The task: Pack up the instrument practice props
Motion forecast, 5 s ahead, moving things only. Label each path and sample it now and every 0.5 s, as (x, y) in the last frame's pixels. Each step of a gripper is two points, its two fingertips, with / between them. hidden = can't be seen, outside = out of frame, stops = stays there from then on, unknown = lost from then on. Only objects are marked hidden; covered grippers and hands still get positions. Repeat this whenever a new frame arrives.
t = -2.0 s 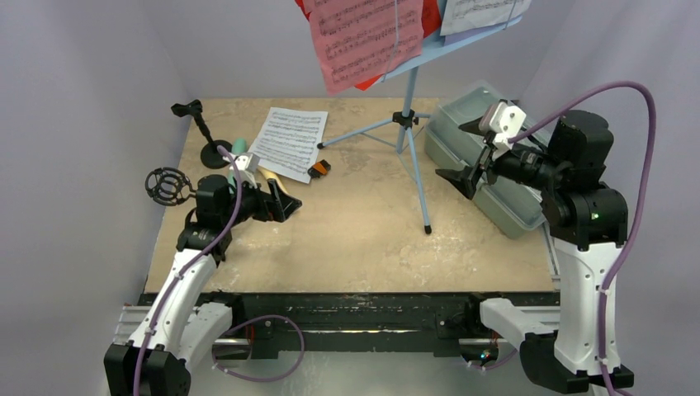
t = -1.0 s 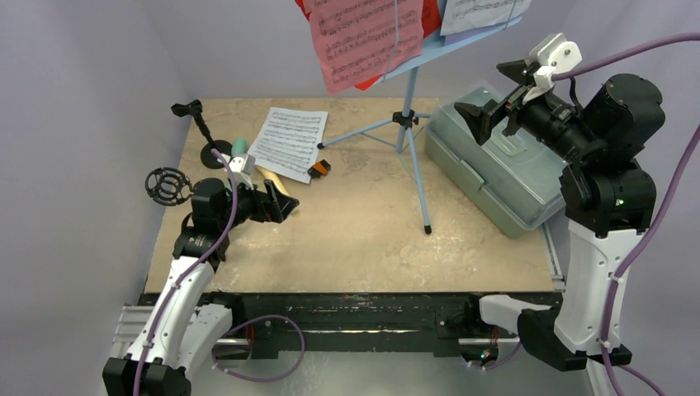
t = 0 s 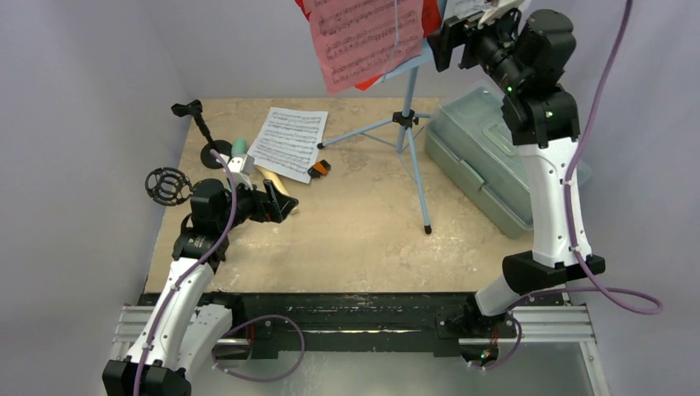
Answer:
robot's right gripper: (432, 33)/(473, 16) (445, 14)/(483, 3) (439, 7)/outside (453, 7)/(474, 2) (462, 7)/(468, 6) (450, 12)/(474, 4) (449, 13)/(474, 5) (459, 11)/(468, 8) (462, 13)/(468, 10) (431, 42)/(449, 32) (440, 35)/(458, 25)

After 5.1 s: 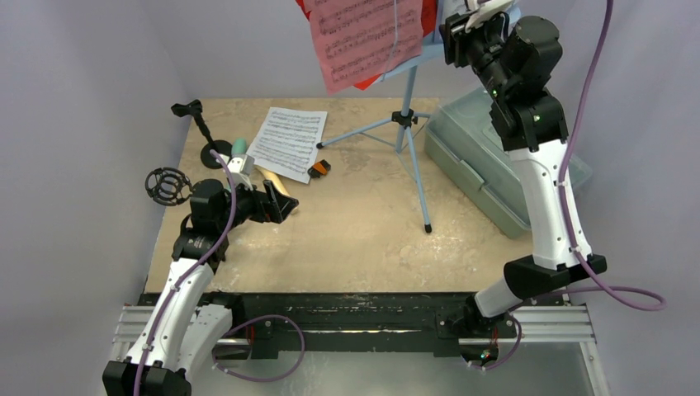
white music sheet: (477, 9) (478, 5) (479, 3) hidden hidden hidden (455, 30) (434, 71) (394, 146) (358, 213) (350, 218)
robot's left gripper: (272, 196)/(297, 200) (272, 196)/(297, 200) (272, 196)/(297, 200) (272, 196)/(297, 200) (272, 196)/(297, 200) (272, 196)/(297, 200) (273, 196)/(297, 201) (283, 194)/(303, 204) (328, 212)/(346, 214) (334, 228)/(353, 218) (308, 245)/(334, 233)
robot's right gripper: (441, 25)/(461, 15) (443, 13)/(453, 9) (448, 8)/(461, 3) outside outside outside (436, 38)/(437, 37) (416, 98)/(417, 97) (394, 181)/(395, 180) (384, 204)/(386, 201) (386, 233)/(390, 207)

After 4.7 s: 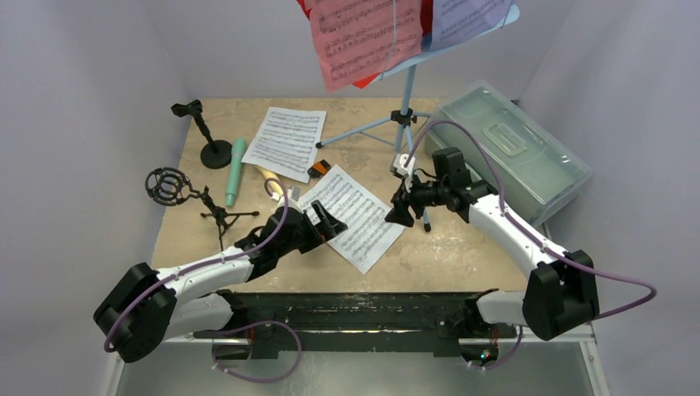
white music sheet: (351, 218) (350, 218) (349, 219) (349, 219) (349, 219) (349, 219) (349, 219) (346, 213) (330, 196) (312, 174) (296, 155)
robot's left gripper: (323, 237)/(346, 226) (309, 237)/(334, 226) (315, 233)/(316, 233) (314, 215)/(315, 215) (302, 196)/(303, 196) (288, 221)/(312, 217) (302, 225)/(318, 217) (316, 216)/(316, 216) (298, 177)/(299, 177) (281, 145)/(282, 145) (273, 126)/(274, 126)
robot's right gripper: (385, 219)/(390, 202) (387, 234)/(389, 208) (388, 234)/(389, 206) (389, 237)/(390, 209) stops

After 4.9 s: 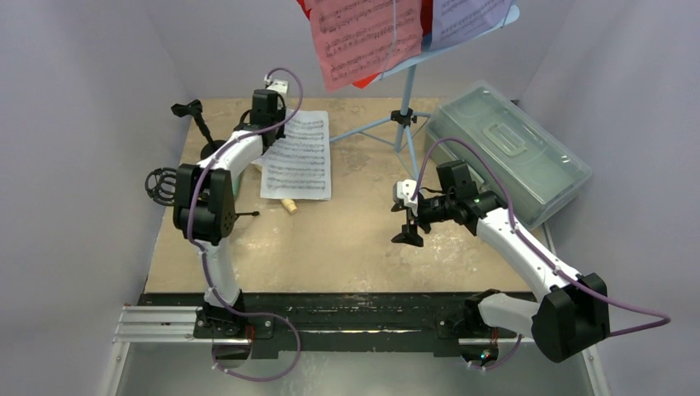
robot's left gripper: (275, 127)/(276, 128) (250, 120)/(280, 115) (242, 154)/(276, 154) (260, 186)/(289, 190) stops
robot's right gripper: (391, 240)/(391, 211) (392, 240)/(391, 211) (401, 236)/(403, 203) (416, 233)/(423, 199) (426, 214)/(437, 175) (435, 200)/(447, 155) (438, 176)/(455, 129) (446, 80)/(486, 43) (428, 31)/(476, 16) (430, 15)/(482, 12) (439, 19)/(482, 21)

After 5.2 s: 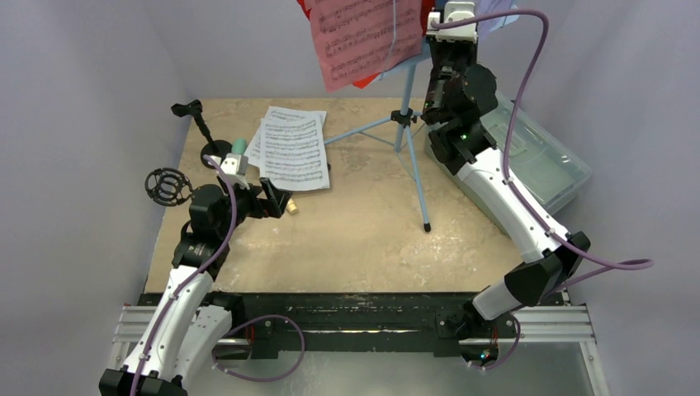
purple music sheet: (477, 13) (484, 12) (469, 51) (441, 104) (410, 161) (378, 218) (372, 228) (374, 222) (373, 221) (368, 227) (368, 228)
robot's left gripper: (262, 187)/(290, 191) (262, 188)/(290, 191) (262, 188)/(290, 191) (262, 188)/(290, 192) (267, 189)/(294, 193) (301, 214)/(320, 215) (336, 238)/(355, 233) (352, 215)/(374, 200) (353, 208)/(374, 190) (346, 215)/(366, 198) (345, 219)/(365, 202)
robot's right gripper: (460, 16)/(469, 16) (477, 9)/(478, 9) (469, 77)/(470, 77) (436, 158)/(436, 157) (413, 208)/(413, 207) (396, 226)/(396, 225) (395, 221)/(395, 221) (395, 217)/(395, 216) (393, 218)/(393, 218) (384, 231)/(384, 230) (383, 232)/(383, 231)

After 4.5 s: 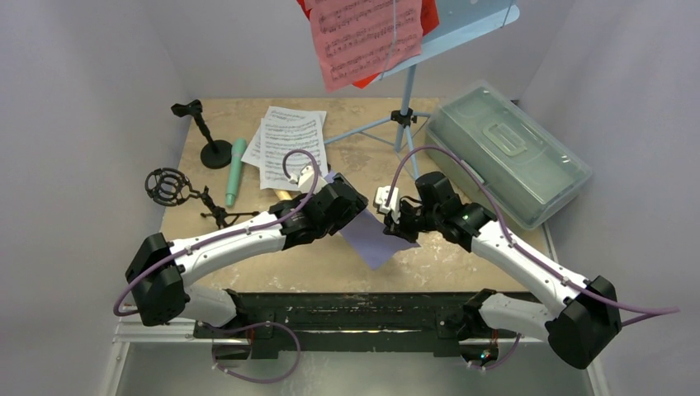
purple music sheet: (368, 228) (368, 228) (368, 228) (368, 228) (369, 227) (361, 222) (345, 215) (326, 182) (316, 169) (306, 163) (298, 159)
robot's left gripper: (345, 216)/(365, 199) (345, 219)/(365, 202) (347, 218)/(364, 204) (346, 221)/(368, 204) (355, 218)/(364, 211) (358, 213)/(359, 213) (342, 201)/(343, 201) (321, 188)/(322, 188) (298, 168)/(299, 168) (286, 151)/(287, 151) (274, 139)/(278, 139)
robot's right gripper: (384, 231)/(384, 231) (383, 232)/(383, 231) (384, 233)/(384, 232) (383, 234)/(383, 233) (382, 235)/(382, 235) (381, 249)/(383, 235) (391, 265)/(389, 230) (396, 260)/(395, 225) stops

